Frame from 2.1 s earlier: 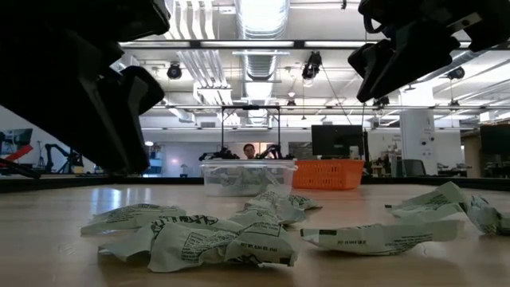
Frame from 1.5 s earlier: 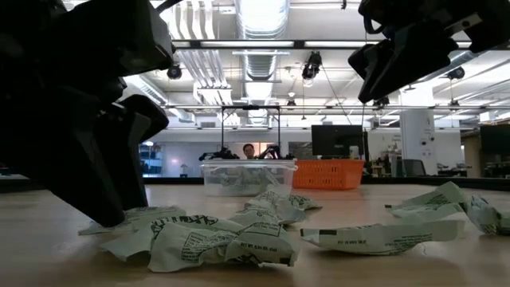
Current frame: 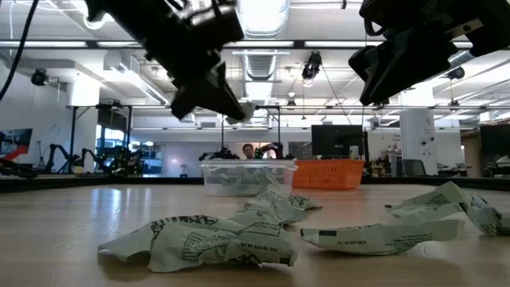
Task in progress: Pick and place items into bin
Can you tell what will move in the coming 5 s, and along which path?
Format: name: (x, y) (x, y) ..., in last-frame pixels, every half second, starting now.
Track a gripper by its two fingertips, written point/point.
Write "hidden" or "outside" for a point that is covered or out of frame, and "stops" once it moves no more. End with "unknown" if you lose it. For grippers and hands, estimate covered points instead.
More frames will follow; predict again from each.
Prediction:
crumpled pale green wrapper: (241, 113) (245, 128) (247, 166) (249, 181) stops
crumpled pale green wrapper: (430, 203) (430, 203) (430, 203) (430, 203) (430, 204) (429, 206) (419, 199) (357, 164) (299, 131) (277, 136) (271, 155)
robot's left gripper: (239, 114)/(239, 114) (241, 129)/(241, 129) (240, 127)/(241, 131) (234, 131)/(234, 136) (231, 133)/(231, 137) (231, 133)/(231, 137) (231, 133)/(231, 137) (231, 133)/(231, 138) (205, 108)/(206, 111) (181, 67)/(179, 69) (177, 64)/(176, 66)
robot's right gripper: (372, 101)/(365, 103) (372, 101)/(365, 103) (373, 104)/(367, 106) (436, 136)/(418, 141) (446, 176)/(430, 178) (444, 195)/(425, 196) (437, 203)/(437, 203) (364, 157)/(364, 157) (307, 120)/(307, 120) (279, 129)/(279, 129) (278, 138)/(278, 138)

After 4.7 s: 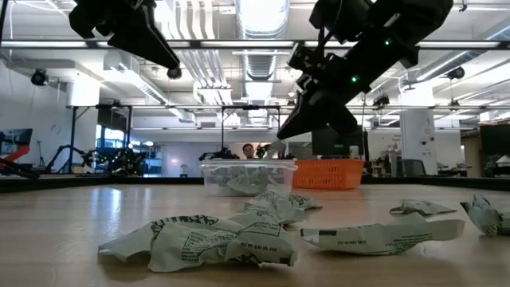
crumpled pale green wrapper: (273, 149) (269, 161) (264, 173) (263, 177) stops
crumpled pale green wrapper: (269, 203) (269, 203) (269, 203) (269, 203) (269, 203) (268, 203) (268, 203) (267, 203) (260, 191) (253, 164) (240, 128)
robot's left gripper: (177, 63)/(176, 65) (177, 64)/(176, 65) (211, 67)/(206, 67) (264, 118)/(259, 122) (279, 158)/(273, 163) (274, 166)/(270, 168) (274, 196)/(271, 205) (270, 198)/(267, 202) (263, 195)/(263, 195) (268, 153)/(268, 153) (246, 123)/(246, 123)
robot's right gripper: (279, 136)/(279, 136) (278, 138)/(278, 138) (311, 94)/(311, 94) (361, 88)/(361, 88) (365, 97)/(365, 97) stops

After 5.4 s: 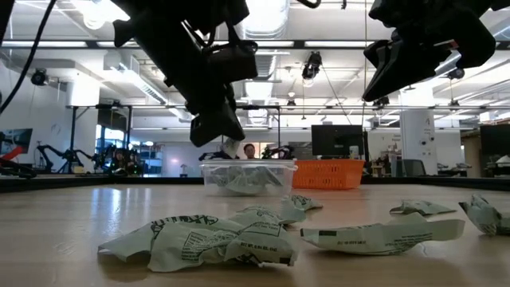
crumpled pale green wrapper: (231, 147) (231, 175) stops
crumpled pale green wrapper: (301, 203) (301, 203) (301, 203) (301, 203) (301, 203) (301, 204) (299, 203) (299, 183) (281, 165) (258, 148) (258, 160)
robot's left gripper: (239, 136)/(239, 136) (238, 131)/(240, 139) (226, 84)/(227, 91) (196, 29)/(194, 29) (194, 31)/(192, 32) stops
robot's right gripper: (366, 100)/(366, 100) (366, 98)/(366, 98) (365, 74)/(365, 74) (316, 130)/(311, 130) (316, 166)/(293, 163) (310, 201)/(289, 196) (310, 205)/(298, 202) (306, 188)/(305, 188) (283, 137)/(282, 137) (266, 147)/(266, 147) (263, 157)/(263, 154)

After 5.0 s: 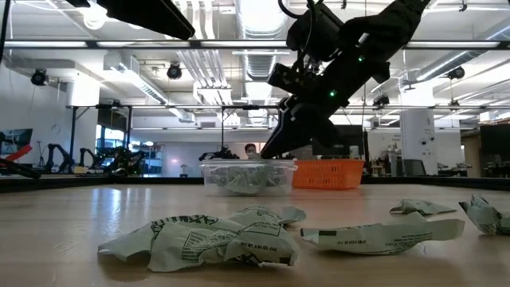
crumpled pale green wrapper: (258, 160) (257, 173) stops
crumpled pale green wrapper: (169, 237) (169, 237) (169, 237) (169, 237) (169, 237) (175, 236) (182, 235) (183, 235) (186, 223) (189, 210) (198, 188)
robot's left gripper: (193, 34)/(191, 36) (195, 51)/(191, 55) (190, 73)/(178, 69) (135, 135)/(83, 136) (136, 161)/(81, 160) (172, 211)/(137, 223) (182, 208)/(145, 216) (191, 202)/(156, 208) (187, 254)/(146, 274) (163, 271)/(161, 272) (182, 188)/(182, 188)
robot's right gripper: (263, 157)/(263, 154) (270, 137)/(268, 133) (320, 83)/(312, 85) (354, 54)/(341, 58) (353, 56)/(342, 60) (353, 57)/(343, 61) (355, 60)/(345, 64) (354, 62)/(346, 65) stops

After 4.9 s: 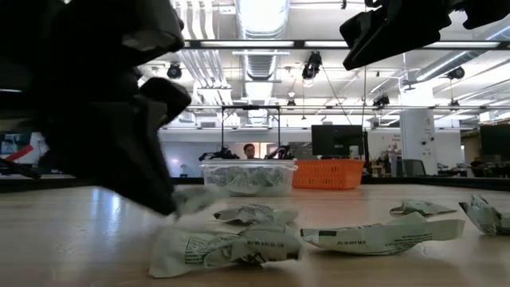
crumpled pale green wrapper: (191, 200) (226, 140) (235, 130) (236, 139) (234, 163) (233, 172) stops
crumpled pale green wrapper: (421, 208) (421, 208) (421, 208) (421, 208) (421, 208) (421, 208) (421, 208) (422, 207) (422, 205) (402, 173) (321, 103)
robot's left gripper: (172, 209)/(172, 209) (216, 145)/(216, 145) (229, 132)/(229, 132) (229, 140)/(229, 141) (228, 138)/(229, 144) (222, 114)/(222, 118) (198, 30)/(191, 24) (188, 10)/(180, 3) stops
robot's right gripper: (355, 65)/(348, 67) (355, 66)/(348, 68) (358, 69)/(350, 71) (360, 72)/(352, 74) (382, 75)/(369, 80) (443, 136)/(424, 139) (435, 181)/(402, 181) (444, 214)/(405, 209) (430, 209)/(410, 206) (406, 182)/(401, 182) (308, 90)/(307, 89)

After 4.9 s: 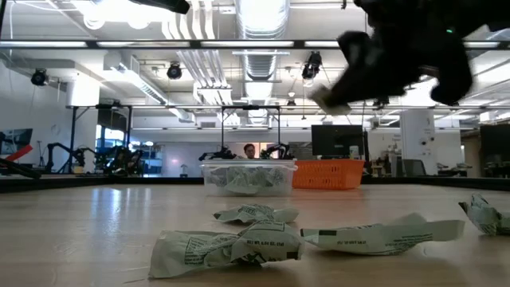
crumpled pale green wrapper: (330, 100) (285, 115) (269, 133) (259, 157) (259, 177) stops
crumpled pale green wrapper: (256, 214) (256, 214) (256, 214) (256, 214) (256, 214) (256, 214) (256, 214) (256, 214) (255, 214) (253, 210) (255, 200)
robot's left gripper: (188, 10)/(180, 3) (188, 11)/(180, 5) (187, 11)/(180, 5) (187, 13)/(179, 7) (190, 45)/(179, 40) (217, 55)/(192, 51) (254, 147)/(235, 149) (266, 184)/(249, 186) (264, 203)/(244, 208) (263, 215)/(247, 220) (259, 206)/(256, 207)
robot's right gripper: (325, 103)/(324, 102) (283, 116)/(283, 115) (259, 136)/(259, 135) (261, 142)/(261, 140) (304, 103)/(299, 105) (374, 73)/(357, 80) (409, 49)/(388, 59) (408, 49)/(389, 58) (407, 51)/(390, 59) (407, 51)/(391, 59) (406, 55)/(393, 61)

